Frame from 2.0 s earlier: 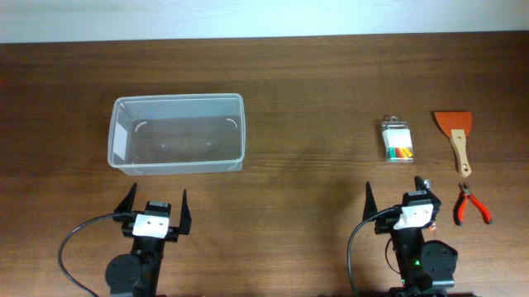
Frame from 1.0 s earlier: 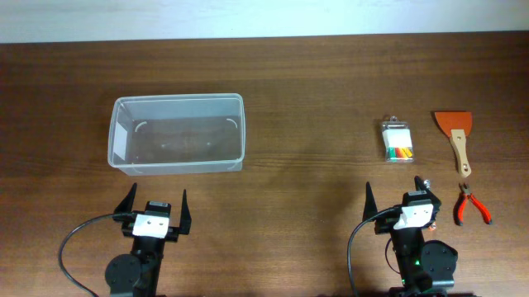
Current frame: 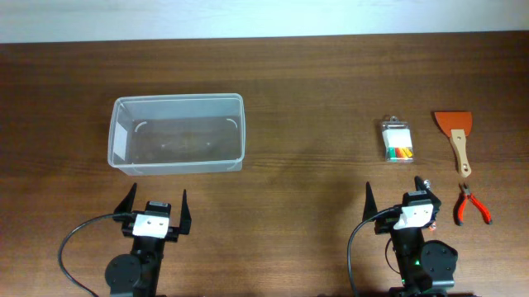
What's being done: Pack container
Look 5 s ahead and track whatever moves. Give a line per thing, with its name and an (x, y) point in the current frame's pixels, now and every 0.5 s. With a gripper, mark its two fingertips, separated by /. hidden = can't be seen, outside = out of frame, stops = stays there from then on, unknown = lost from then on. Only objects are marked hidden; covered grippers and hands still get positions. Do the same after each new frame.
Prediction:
robot's left gripper: (137, 185)/(183, 191) (137, 185)/(183, 191) (137, 185)/(183, 191) (137, 185)/(183, 191) (137, 185)/(183, 191) (137, 185)/(183, 191) (137, 185)/(183, 191) (137, 185)/(183, 191) (137, 185)/(183, 191) (158, 185)/(200, 195) (149, 171)/(196, 187)
robot's right gripper: (368, 184)/(412, 178) (368, 184)/(412, 178) (362, 182)/(406, 171) (344, 194)/(383, 168) (359, 138)/(401, 122) (352, 124)/(396, 113) (358, 142)/(404, 137) (351, 141)/(395, 141) (308, 153)/(349, 145) (291, 161)/(332, 148) (290, 158)/(330, 145)

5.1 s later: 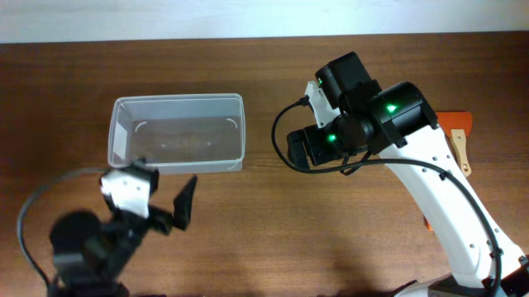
robot's left gripper: (146, 158)/(193, 175) (158, 120)/(200, 137) (140, 97)/(186, 112) (140, 113)/(185, 124) (132, 120)/(178, 129) (88, 144)/(140, 142) (79, 151)/(132, 148) (80, 155)/(132, 151) (81, 159)/(133, 154) (83, 161)/(134, 148) (84, 161)/(134, 148)
robot's right gripper: (290, 158)/(330, 145) (289, 157)/(330, 144) (288, 154)/(329, 141) (268, 141)/(306, 127) (238, 164)/(273, 148) (231, 144)/(266, 127) (232, 139)/(267, 123) (230, 142)/(264, 127) (229, 144)/(262, 130) (231, 143)/(265, 132) (236, 141)/(264, 134)

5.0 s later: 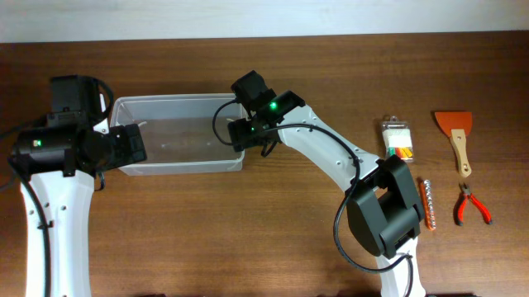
robot's right gripper: (236, 141)/(264, 134) (234, 138)/(262, 131) (238, 143)/(264, 137) (239, 147)/(266, 140) (232, 127)/(255, 121) (239, 126)/(251, 123) (241, 126)/(250, 124) stops

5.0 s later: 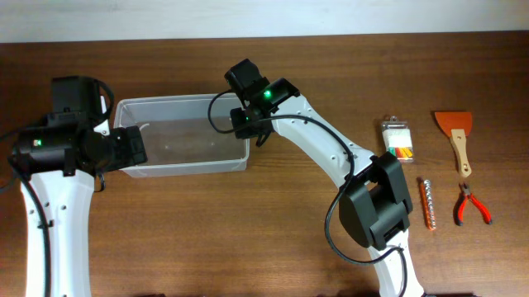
clear plastic container: (181, 135) (181, 135) (181, 135) (181, 135) (181, 135) (181, 135) (181, 135) (184, 133) (185, 130) (197, 123) (234, 140)
robot's left gripper: (85, 163)/(135, 151) (85, 162)/(135, 149) (84, 155)/(134, 143) (65, 150)/(110, 138) (88, 129)/(129, 128) (109, 137)/(143, 137) (117, 136)/(134, 135) (121, 130)/(123, 129) (122, 129)/(123, 129) (138, 106)/(140, 106) (175, 118)/(177, 118)
robot's right gripper: (243, 129)/(252, 127) (232, 129)/(261, 121) (287, 69)/(329, 67) (374, 67)/(415, 79) (376, 67)/(417, 78) stops

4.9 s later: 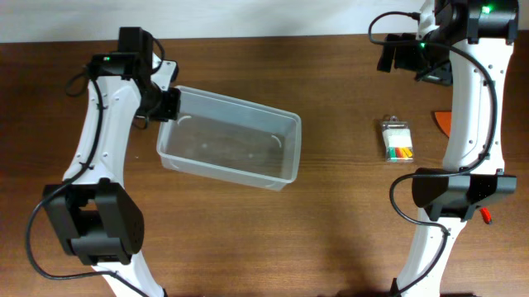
clear plastic container: (229, 139) (250, 141) (259, 137) (274, 151) (274, 150) (269, 142) (269, 137) (269, 144) (268, 147) stops
robot's left gripper: (171, 116)/(172, 116) (189, 122)/(191, 122) (195, 121)/(197, 121) (210, 139)/(212, 139) (208, 138)/(209, 138) (203, 131)/(205, 131) (203, 135)/(205, 135) (203, 139)/(205, 139) (202, 139)/(204, 139) (199, 138)/(204, 138) (198, 122)/(208, 122)

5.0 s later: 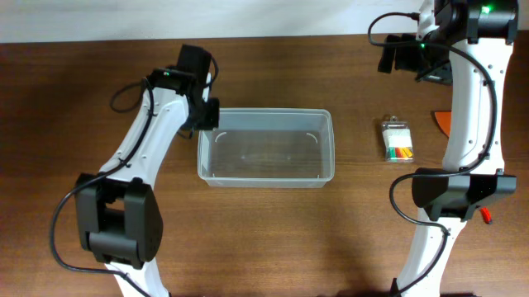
robot's left gripper: (198, 122)/(208, 122) (137, 94)/(184, 90) (95, 118)/(143, 108) (95, 116)/(143, 105) (95, 115)/(143, 105) (95, 115)/(143, 105) (95, 118)/(143, 107) stops
robot's right gripper: (379, 69)/(421, 77) (389, 67)/(433, 73) (440, 96)/(487, 103) (422, 112)/(463, 110) (396, 124)/(432, 117) (390, 130)/(426, 126) (385, 133)/(419, 130) (380, 145)/(413, 142) (379, 140)/(412, 137) stops

